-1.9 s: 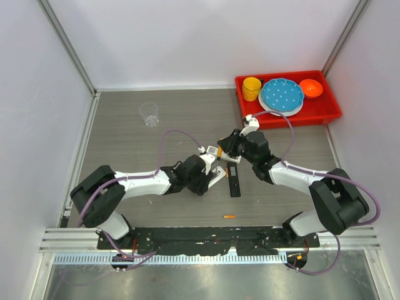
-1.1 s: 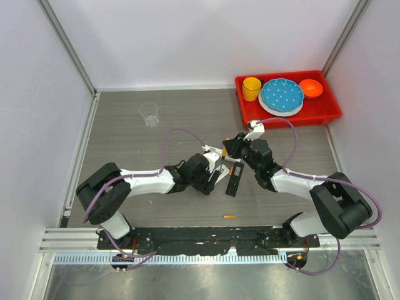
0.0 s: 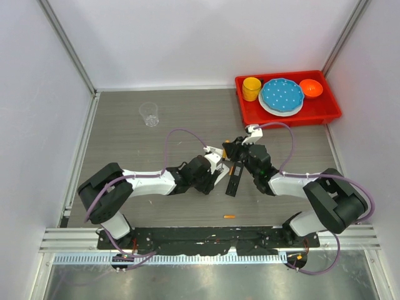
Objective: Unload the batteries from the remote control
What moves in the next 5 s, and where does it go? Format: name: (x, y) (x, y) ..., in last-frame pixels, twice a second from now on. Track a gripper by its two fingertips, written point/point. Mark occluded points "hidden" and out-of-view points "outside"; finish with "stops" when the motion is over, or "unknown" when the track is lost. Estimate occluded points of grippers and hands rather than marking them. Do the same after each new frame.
orange-handled screwdriver: (224, 155) (224, 155) (221, 156) (221, 154) (225, 152) (222, 153) (219, 154) (216, 156) (214, 158) (216, 158) (221, 158)
robot's left gripper: (205, 181)/(213, 187) (205, 181)/(213, 187) (205, 181)/(213, 187) (205, 181)/(213, 187) (200, 179)/(214, 188) (211, 155)/(222, 161) (223, 159)/(224, 160) (216, 161)/(218, 162) (216, 164)/(217, 165) (213, 164)/(217, 167) (200, 163)/(212, 171)
robot's right gripper: (225, 144)/(227, 144) (223, 144)/(226, 143) (219, 146)/(221, 146) (221, 142)/(223, 142) (227, 139)/(229, 139) (224, 141)/(226, 141) (222, 142)/(224, 142) (223, 139)/(233, 139) (218, 148)/(221, 147) (215, 149)/(216, 149) (222, 148)/(223, 148)

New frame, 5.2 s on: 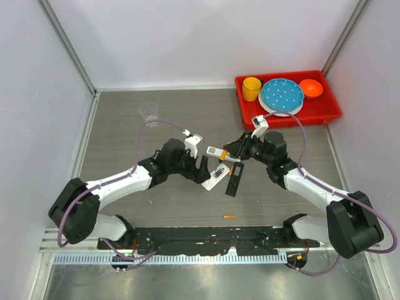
orange-handled screwdriver: (222, 157) (227, 156) (229, 153) (229, 156) (229, 156) (229, 157) (226, 157) hidden hidden hidden (223, 160)
robot's left gripper: (197, 168)/(211, 176) (201, 180)/(213, 190) (205, 180)/(213, 186) (205, 180)/(213, 186) (205, 180)/(213, 186) (205, 180)/(213, 186) (205, 180)/(213, 186) (205, 180)/(213, 186) (205, 180)/(213, 186) (201, 183)/(209, 190) (193, 179)/(208, 191)
robot's right gripper: (225, 147)/(227, 147) (231, 146)/(233, 146) (232, 142)/(234, 142) (232, 146)/(235, 146) (231, 146)/(234, 146) (231, 148)/(233, 148) (224, 149)/(227, 149) (224, 150)/(227, 149) (224, 148)/(227, 147) (222, 153)/(225, 151) (220, 153)/(224, 152)

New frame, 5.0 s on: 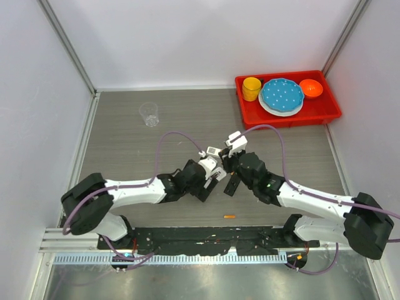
orange-handled screwdriver: (223, 160) (214, 157) (205, 154) (198, 150) (198, 149) (200, 149) (209, 152) (217, 155) (225, 157) (224, 158) (223, 159)
robot's left gripper: (193, 177)/(209, 190) (200, 154)/(214, 165) (211, 159)/(213, 161) (203, 154)/(206, 156) (203, 154)/(206, 156) (203, 154)/(206, 156) (192, 157)/(207, 167) (193, 182)/(208, 194) (192, 183)/(206, 194) (197, 183)/(206, 190) (196, 182)/(209, 192)
robot's right gripper: (221, 152)/(224, 151) (212, 148)/(215, 147) (209, 145)/(213, 142) (206, 139)/(213, 136) (200, 142)/(203, 141) (201, 137)/(201, 137) (212, 137)/(214, 136) (221, 142)/(223, 141) (226, 145)/(229, 145) (224, 145)/(226, 145) (223, 149)/(225, 148)

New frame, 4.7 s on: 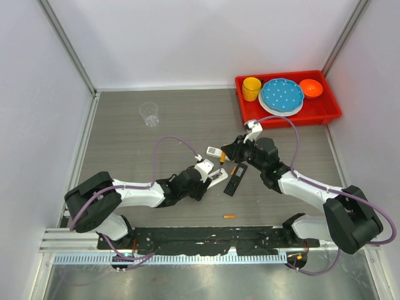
robot's left gripper: (198, 183)/(206, 190) (197, 179)/(211, 190) (202, 179)/(213, 189) (201, 183)/(214, 192) (199, 184)/(211, 193) (200, 186)/(208, 191) stops
robot's right gripper: (223, 148)/(225, 147) (223, 149)/(225, 148) (223, 149)/(225, 148) (223, 149)/(225, 148) (223, 149)/(225, 148) (222, 146)/(225, 146) (220, 149)/(223, 148) (216, 148)/(218, 147) (217, 149)/(219, 148) (218, 150)/(221, 149) (215, 150)/(217, 149)

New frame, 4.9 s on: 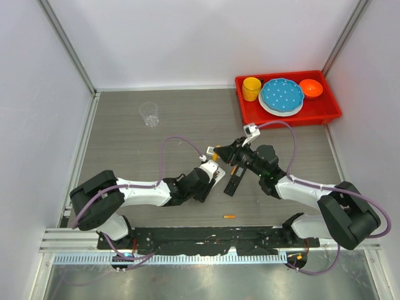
robot's left gripper: (199, 186)/(207, 192) (199, 186)/(207, 192) (199, 186)/(207, 192) (199, 186)/(207, 192) (199, 186)/(207, 192) (199, 187)/(207, 192) (199, 187)/(207, 192) (198, 187)/(206, 193) (184, 183)/(200, 191) (184, 167)/(201, 174) (185, 160)/(203, 167)

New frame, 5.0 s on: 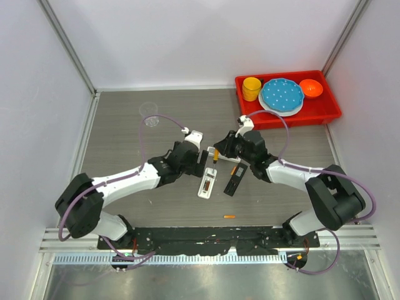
white remote with open battery compartment: (207, 183) (207, 183) (207, 183) (207, 183) (208, 184) (210, 184) (211, 185) (213, 185) (215, 185) stops
orange-handled screwdriver: (215, 159) (211, 162) (210, 162) (208, 161) (213, 161) (217, 163) (216, 165) (215, 168) (217, 170) stops
dark battery: (210, 176) (209, 177) (210, 177) (212, 177) (226, 182) (227, 182) (227, 182) (227, 182) (228, 181) stops
robot's left gripper: (185, 160)/(202, 166) (182, 170)/(198, 176) (182, 171)/(199, 176) (184, 173)/(200, 179) (188, 181)/(202, 186) (202, 182)/(214, 187) (204, 186)/(210, 188) (204, 191)/(204, 191) (210, 190)/(210, 190) stops
robot's right gripper: (215, 145)/(218, 145) (210, 148)/(213, 148) (197, 155)/(199, 155) (203, 151)/(206, 151) (213, 148)/(215, 148) (218, 148)/(220, 148) (216, 153)/(218, 152) (213, 159)/(216, 159) (217, 158)/(220, 158) stops

